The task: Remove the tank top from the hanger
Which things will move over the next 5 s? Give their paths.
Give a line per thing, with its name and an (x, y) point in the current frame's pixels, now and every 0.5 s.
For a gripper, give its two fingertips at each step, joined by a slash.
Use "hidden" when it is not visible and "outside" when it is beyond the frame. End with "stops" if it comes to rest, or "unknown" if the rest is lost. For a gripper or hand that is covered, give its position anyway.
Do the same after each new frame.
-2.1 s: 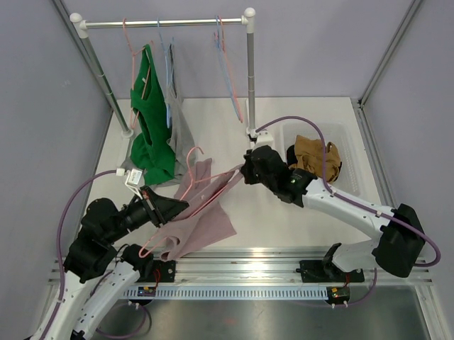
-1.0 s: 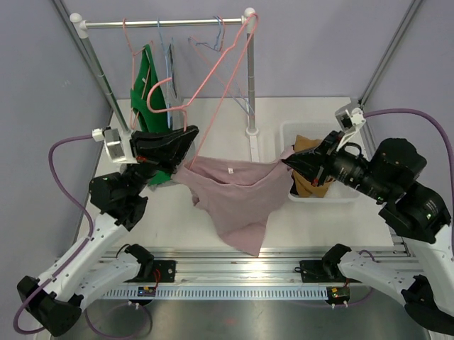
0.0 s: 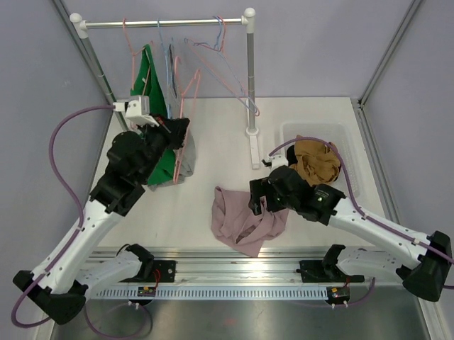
mauve tank top: (250, 218) (250, 218) (250, 218) (250, 218) (250, 218) (247, 216) (261, 190) (299, 147) (316, 152) (314, 162) (316, 160)
pink hanger: (184, 119) (199, 73) (204, 62) (213, 71) (205, 71) (212, 70) stops
robot's left gripper: (187, 119)/(187, 119) (203, 74)/(203, 74) (207, 65)/(208, 65) (213, 81)/(216, 80) (192, 81)/(217, 75) (158, 116)/(183, 114) (134, 177)/(161, 179) (131, 184)/(157, 184) (132, 183)/(159, 183) (127, 184)/(154, 183) (123, 162)/(152, 158)
robot's right gripper: (251, 204)/(274, 197) (255, 196)/(278, 191) (256, 201)/(279, 195) (247, 209)/(269, 201) (242, 216)/(264, 207) (238, 220)/(247, 215) (257, 188)/(260, 187) (317, 131)/(321, 132) (319, 150)/(322, 151) (309, 160)/(327, 165) (321, 136)/(347, 145)

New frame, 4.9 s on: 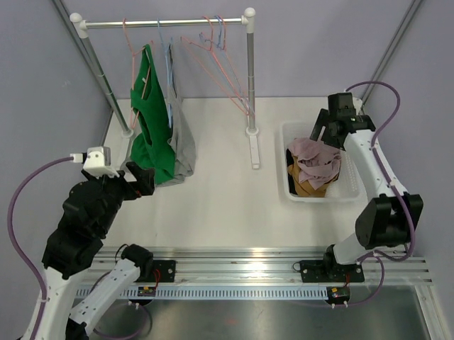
grey tank top: (170, 138) (170, 138) (170, 138) (170, 137) (170, 135) (166, 130) (166, 134) (171, 171) (179, 187) stops
blue hanger: (167, 74) (167, 74) (167, 74) (167, 73) (166, 71) (154, 65) (154, 100) (160, 168) (180, 206) (185, 214) (185, 215)
robot's left gripper: (125, 171)/(153, 168) (134, 108)/(166, 105) (150, 72)/(179, 70) (162, 70)/(172, 70) (167, 67)/(167, 67) (158, 60)/(158, 60) (156, 96)/(156, 96) (158, 176)/(158, 176) (179, 209)/(179, 209) (186, 216)/(186, 216) (186, 215)/(186, 215)
robot's right gripper: (319, 140)/(344, 148) (299, 149)/(320, 155) (284, 169)/(303, 171) (283, 171)/(302, 172) (282, 171)/(301, 172) (282, 171)/(301, 172) (278, 168)/(296, 167) (252, 180)/(264, 174) (212, 190)/(227, 181) (208, 181)/(218, 175) (209, 182)/(216, 178)

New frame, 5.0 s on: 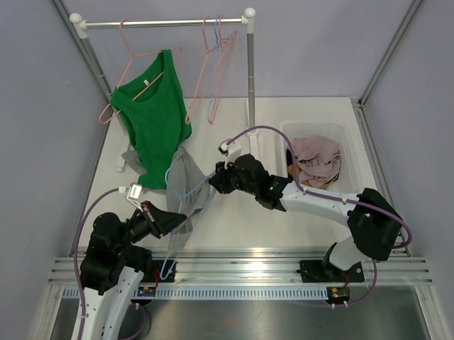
grey tank top: (182, 190) (186, 188) (203, 181) (209, 181) (204, 177) (207, 186) (210, 198) stops
blue hanger: (185, 215) (185, 213) (186, 192) (177, 157) (129, 90) (130, 89) (142, 103) (167, 123) (187, 99) (195, 74) (194, 69)
green tank top: (154, 119) (154, 120) (157, 123) (159, 122) (162, 122) stops
robot's left gripper: (186, 215)/(186, 215) (183, 221)/(183, 221) (176, 209)/(176, 209) (173, 180)/(173, 180) (140, 123)/(140, 123) (142, 119)/(142, 119) (146, 120)/(146, 120) (168, 137)/(168, 137) (189, 83)/(189, 83) (199, 70)/(199, 70) (199, 71)/(199, 71)
robot's right gripper: (211, 181)/(215, 178) (232, 167)/(232, 167) (263, 116)/(263, 116) (266, 138)/(266, 138) (289, 149)/(289, 149) (264, 171)/(264, 171) (270, 166)/(270, 166) (220, 202)/(239, 193) (236, 192)/(258, 184) (251, 198)/(273, 189) (249, 201)/(271, 193)

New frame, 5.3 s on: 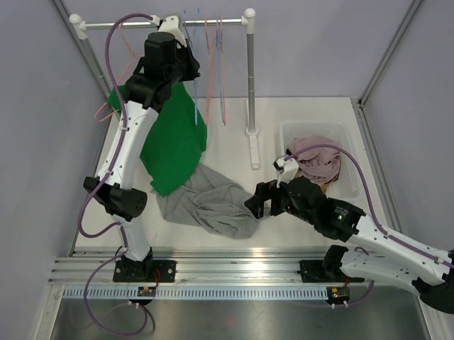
grey tank top: (209, 201) (209, 201) (209, 201) (209, 201) (209, 201) (210, 202) (229, 194) (275, 164) (314, 147) (323, 157) (324, 163)
robot's left gripper: (197, 64)/(197, 64) (192, 56)/(192, 56) (201, 67)/(201, 67) (178, 73)/(202, 69) (116, 110)/(147, 102) (120, 181)/(148, 176) (110, 183)/(138, 175) (105, 184)/(133, 175) stops
robot's right gripper: (246, 202)/(268, 194) (246, 207)/(267, 198) (246, 214)/(265, 206) (241, 216)/(262, 206) (219, 212)/(239, 201) (210, 213)/(223, 204) (238, 188)/(238, 188) (285, 137)/(285, 137) (343, 105)/(343, 105) (327, 147)/(327, 147) (315, 148)/(325, 152)

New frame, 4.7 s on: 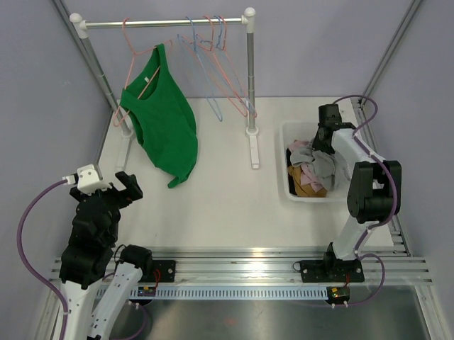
green tank top: (162, 119) (162, 119) (162, 119) (162, 119) (159, 119) (156, 118) (150, 113) (157, 154) (169, 181) (180, 192) (180, 193)
pink hanger: (140, 72) (140, 72) (140, 72) (139, 71) (138, 70) (134, 70) (123, 65) (138, 129) (164, 178) (192, 204) (194, 204)
robot's left gripper: (104, 185)/(133, 175) (102, 175)/(132, 166) (109, 124)/(141, 119) (112, 82)/(142, 81) (123, 71)/(133, 71) (132, 69)/(132, 69) (123, 55)/(123, 55) (141, 124)/(141, 124) (187, 199)/(187, 199) (204, 208)/(204, 208) (203, 204)/(203, 204)
robot's right gripper: (320, 153)/(320, 153) (312, 143)/(332, 151) (311, 126)/(334, 135) (284, 169)/(295, 169) (283, 179)/(293, 174) (280, 176)/(291, 173) (282, 176)/(293, 173) (271, 160)/(281, 161) (226, 189)/(240, 183) (223, 194)/(238, 189) (224, 192)/(234, 188)

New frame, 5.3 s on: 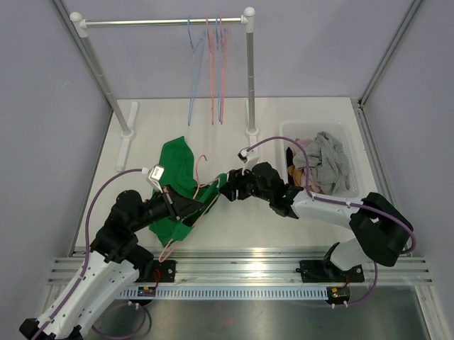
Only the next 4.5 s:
green tank top: (180, 193) (181, 193) (190, 189) (199, 190) (228, 208) (239, 215) stops
pink hanger: (194, 203) (193, 204) (193, 203) (194, 174) (168, 117) (157, 123) (162, 102) (173, 64) (176, 67) (179, 70)
robot's left gripper: (203, 203)/(203, 203) (203, 204)/(203, 204) (198, 206)/(198, 206) (193, 192)/(193, 192) (182, 127)/(182, 127) (159, 125)/(159, 125) (170, 93)/(170, 93) (179, 59)/(179, 59) (182, 63)/(184, 62) (143, 73)/(165, 63)
robot's right gripper: (221, 189)/(232, 184) (220, 186)/(225, 183) (245, 164)/(245, 164) (246, 169)/(246, 169) (260, 184)/(260, 184) (238, 209)/(254, 199) (253, 197)/(275, 188) (255, 202)/(277, 194) (251, 207)/(272, 198) (236, 210)/(257, 200)

